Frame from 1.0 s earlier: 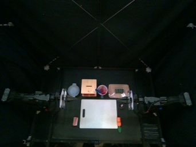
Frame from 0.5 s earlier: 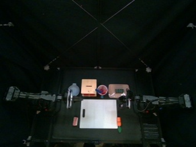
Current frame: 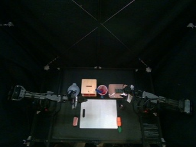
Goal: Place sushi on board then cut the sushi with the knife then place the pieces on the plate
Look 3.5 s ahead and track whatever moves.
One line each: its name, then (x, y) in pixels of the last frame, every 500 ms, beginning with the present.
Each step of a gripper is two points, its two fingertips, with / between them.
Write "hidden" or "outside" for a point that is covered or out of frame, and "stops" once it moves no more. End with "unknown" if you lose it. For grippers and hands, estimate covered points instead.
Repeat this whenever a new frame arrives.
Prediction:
dark green sushi roll: (119, 91) (119, 91) (119, 91) (119, 91) (119, 91) (118, 90) (114, 98) (110, 105)
right gripper: (119, 95)/(118, 99) (117, 91)/(116, 96) (117, 90)/(116, 94) (117, 89)/(117, 94) (118, 89)/(117, 93) (118, 89)/(116, 92) (115, 96)/(112, 99) (111, 103)/(107, 105)

